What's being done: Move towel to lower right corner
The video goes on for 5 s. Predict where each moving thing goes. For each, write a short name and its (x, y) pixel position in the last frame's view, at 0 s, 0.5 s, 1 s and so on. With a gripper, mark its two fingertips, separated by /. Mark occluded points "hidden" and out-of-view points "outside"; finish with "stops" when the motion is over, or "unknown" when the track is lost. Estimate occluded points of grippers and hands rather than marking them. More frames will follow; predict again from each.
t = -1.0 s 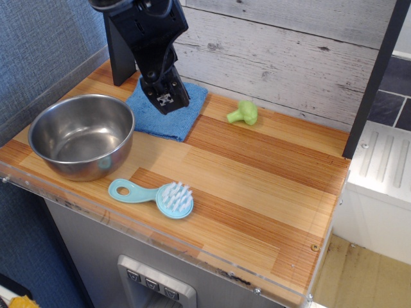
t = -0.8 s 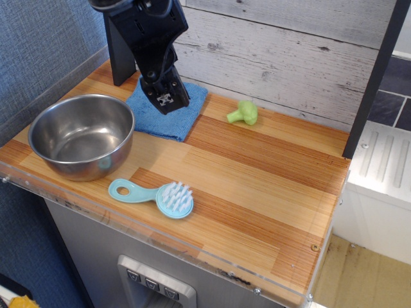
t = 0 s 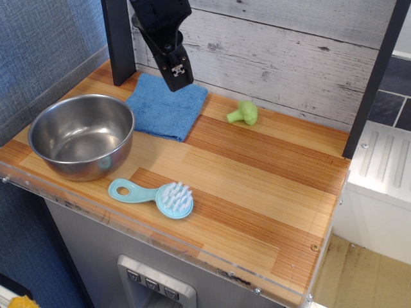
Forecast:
blue towel: (162, 107) (162, 107) (162, 107) (163, 106) (163, 105) (174, 117) (215, 150) (245, 183) (259, 201) stops
green toy broccoli: (244, 113) (244, 113) (244, 113) (244, 113) (244, 113) (247, 114) (261, 118) hidden hidden hidden (259, 119)
black robot gripper: (164, 68)/(182, 88) (154, 69)/(179, 91) (145, 77)/(175, 97) (139, 95)/(168, 113) (143, 103)/(171, 119) (153, 114)/(182, 132) (195, 140)/(223, 164) (228, 178)/(254, 211) (245, 193)/(272, 232) (247, 178)/(274, 218) (247, 122)/(274, 166)

